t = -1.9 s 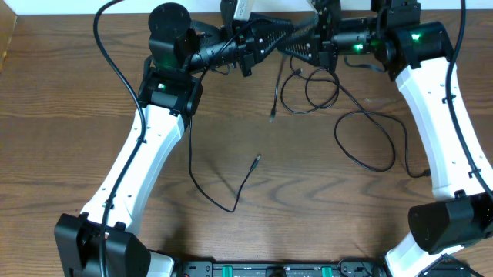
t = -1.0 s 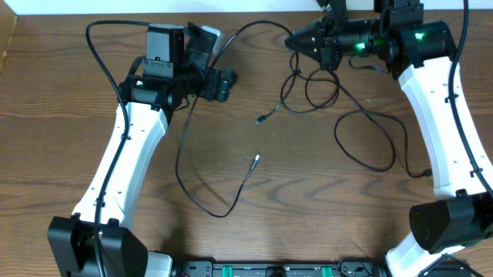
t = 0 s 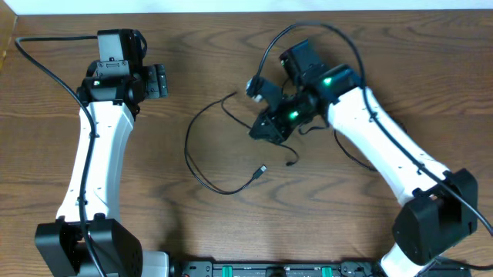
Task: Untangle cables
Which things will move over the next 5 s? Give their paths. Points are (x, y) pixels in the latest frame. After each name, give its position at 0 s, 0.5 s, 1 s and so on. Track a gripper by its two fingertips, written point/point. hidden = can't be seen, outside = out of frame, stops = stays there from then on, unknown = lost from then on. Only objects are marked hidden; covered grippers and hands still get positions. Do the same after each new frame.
short black cable: (233, 146) (217, 146) (200, 135) (199, 133) (198, 133) (197, 135) (197, 134) (222, 104) (275, 66) (379, 68) (437, 65)
long black cable: (350, 114) (350, 114) (350, 114) (350, 114) (350, 114) (350, 114) (350, 114) (350, 114) (352, 114) (360, 112) (368, 111)
robot's left gripper: (118, 80)/(156, 78) (106, 85)/(143, 78) stops
robot's right gripper: (251, 134)/(251, 134) (216, 163)/(216, 163) (213, 168)/(213, 168) (202, 171)/(216, 158) (187, 158)/(203, 136) (192, 164)/(205, 146) (202, 162)/(202, 162) (222, 136)/(222, 136) (377, 13)/(377, 13) outside outside

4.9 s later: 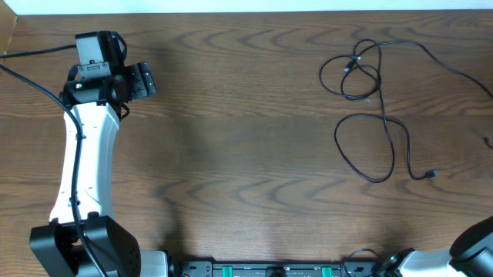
short black cable: (438, 68) (436, 55) stops
robot's right gripper: outside outside outside (488, 54)/outside (391, 35)/(412, 51) (372, 32)/(388, 48) (367, 41)/(388, 57) (346, 48)/(378, 53) (330, 47)/(363, 46) (321, 45)/(352, 43) (320, 52)/(350, 50)

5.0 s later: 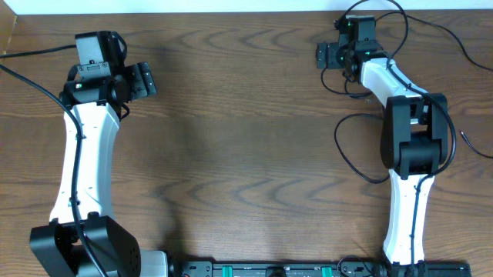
short black cable: (435, 52) (454, 55) (458, 58) stops
long black cable: (369, 111) (387, 122) (406, 132) (415, 138) (416, 138) (416, 138) (416, 138) (408, 138) (354, 115) (331, 106) (330, 106)
robot's right gripper: (320, 52)/(350, 50) (371, 57)/(402, 62) (437, 80)/(464, 95) (449, 84)/(476, 98) (418, 88)/(459, 103) (410, 107)/(445, 133) (397, 128)/(423, 154) (408, 133)/(408, 133) (345, 101)/(345, 101) (322, 92)/(347, 98) (386, 52)/(426, 62)

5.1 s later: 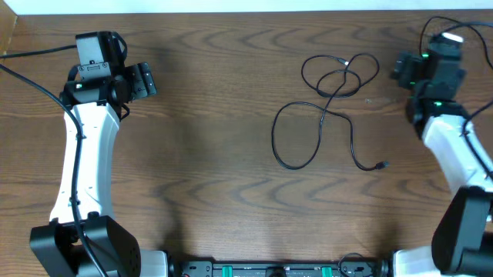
short black cable: (458, 58) (458, 58) (458, 58) (458, 58) (456, 70) (453, 81) (451, 92) (452, 92) (460, 94) (472, 96) (474, 102)
robot's right gripper: (405, 56)/(445, 68) (440, 75)/(476, 88) (427, 72)/(460, 81) (421, 60)/(455, 67) (414, 69)/(445, 75) (427, 114)/(450, 122) (451, 94)/(478, 104) (400, 79)/(424, 84) (408, 89)/(412, 90) (449, 76)/(449, 76) outside

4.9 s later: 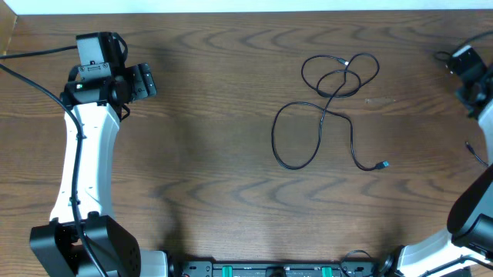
robot's right gripper: (484, 82)/(484, 82) outside (488, 141)/outside (472, 103)/outside (361, 76)/(392, 71) (306, 90)/(337, 90) (331, 85)/(360, 105) (350, 92)/(365, 112) (355, 83)/(366, 101) (357, 86)/(357, 86) (388, 68)/(388, 68)

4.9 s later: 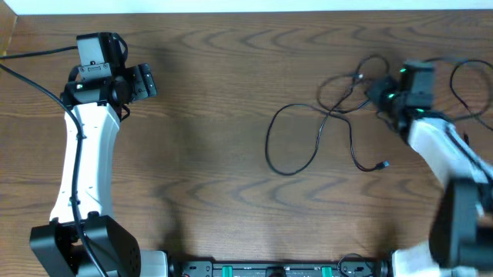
long black cable: (334, 112) (328, 110) (323, 109) (320, 116) (323, 110) (326, 101) (329, 92) (328, 83) (324, 86) (327, 100) (324, 112)
robot's left gripper: (109, 88)/(145, 79) (109, 88)/(145, 79) (109, 88)/(145, 79) (146, 97)/(181, 91) (214, 97)/(243, 111) (249, 107)/(274, 125) (284, 105)/(311, 126) (292, 95)/(323, 115) (312, 102)/(313, 103) (308, 130)/(309, 131) (251, 95)/(252, 96)
robot's right gripper: (376, 80)/(376, 80) (373, 65)/(373, 65) (350, 83)/(350, 83) (346, 90)/(346, 90) (344, 88)/(344, 88) (357, 65)/(357, 65) (364, 48)/(364, 48) (368, 34)/(368, 34) (358, 38)/(358, 38) (389, 63)/(389, 63) (417, 91)/(417, 91)

